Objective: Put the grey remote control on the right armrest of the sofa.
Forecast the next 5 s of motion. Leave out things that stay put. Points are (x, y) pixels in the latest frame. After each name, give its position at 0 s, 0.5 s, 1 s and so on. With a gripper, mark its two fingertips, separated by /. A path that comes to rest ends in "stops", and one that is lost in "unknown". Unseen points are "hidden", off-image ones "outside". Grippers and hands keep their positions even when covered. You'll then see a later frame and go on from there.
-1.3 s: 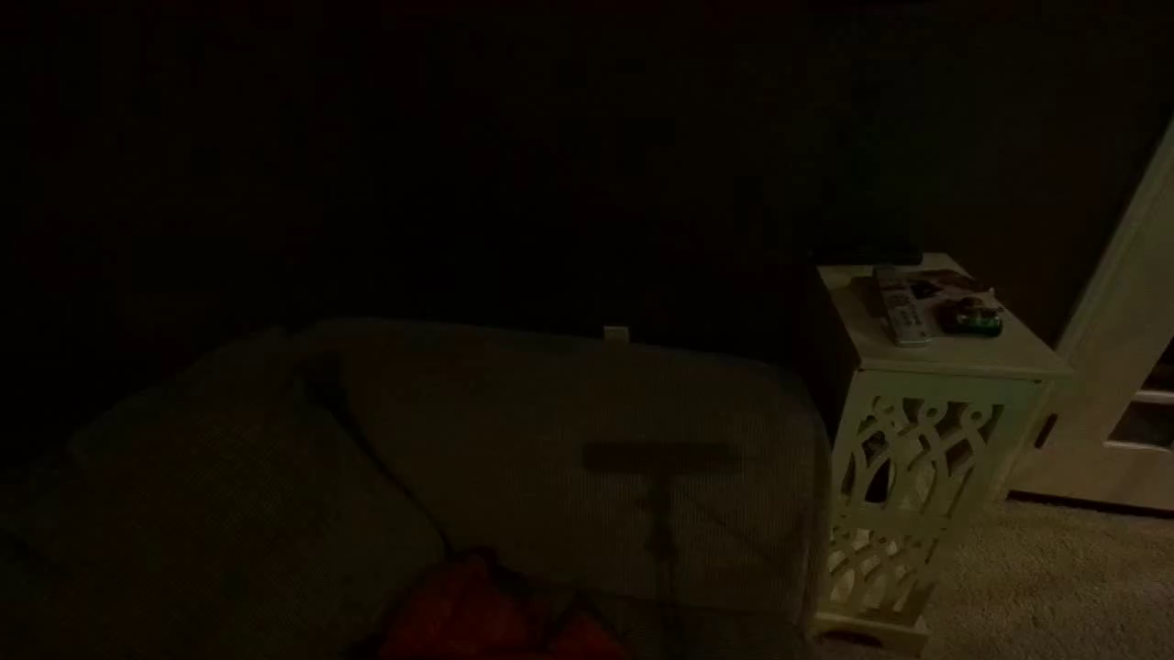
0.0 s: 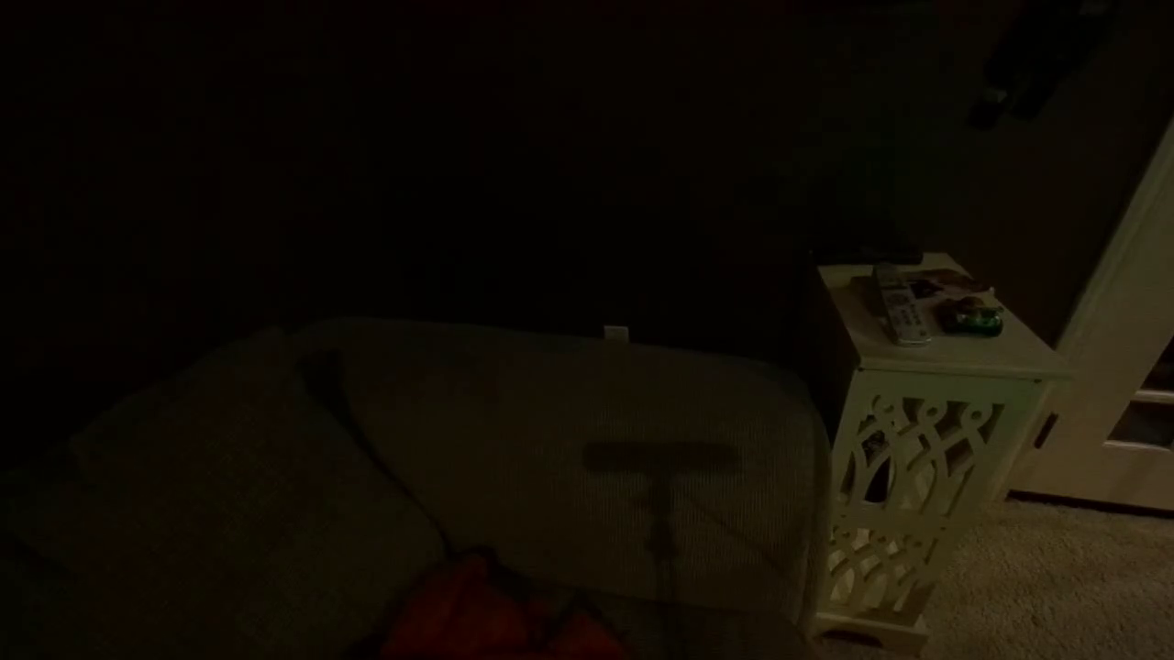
grey remote control: (899, 304) (899, 304) (899, 304) (899, 304) (899, 304) (900, 304) (896, 304) (885, 302) (874, 300) (849, 301) (810, 305)
gripper: (1020, 119)/(981, 127) (1001, 209)/(943, 222) (973, 217)/(909, 220) (945, 262)/(882, 263) (939, 284)/(879, 288) (939, 301)/(881, 308) (931, 307)/(878, 315) (917, 308)/(884, 312) (906, 293)/(873, 298) (852, 310)/(817, 312) (836, 314)/(801, 313)

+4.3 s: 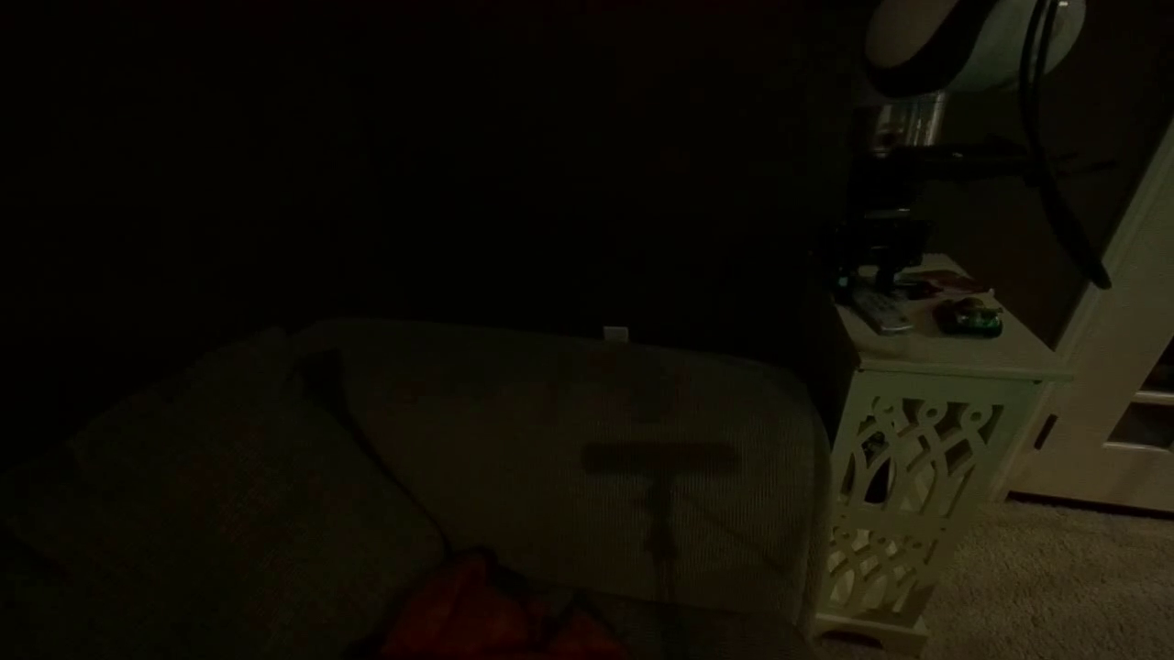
grey remote control: (868, 299) (828, 303) (777, 308) (669, 314) (656, 300) (649, 296) (649, 309) (648, 322) (648, 335) (648, 341) (649, 348)
gripper: (881, 300)/(848, 303) (836, 310)/(802, 310) (792, 321)/(751, 318) (680, 330)/(641, 326) (678, 316)/(643, 311) (668, 310)/(633, 305) (656, 344)/(623, 339) (654, 341)/(625, 336) (672, 348)/(642, 346) (671, 354)/(640, 351) (670, 361)/(640, 358)

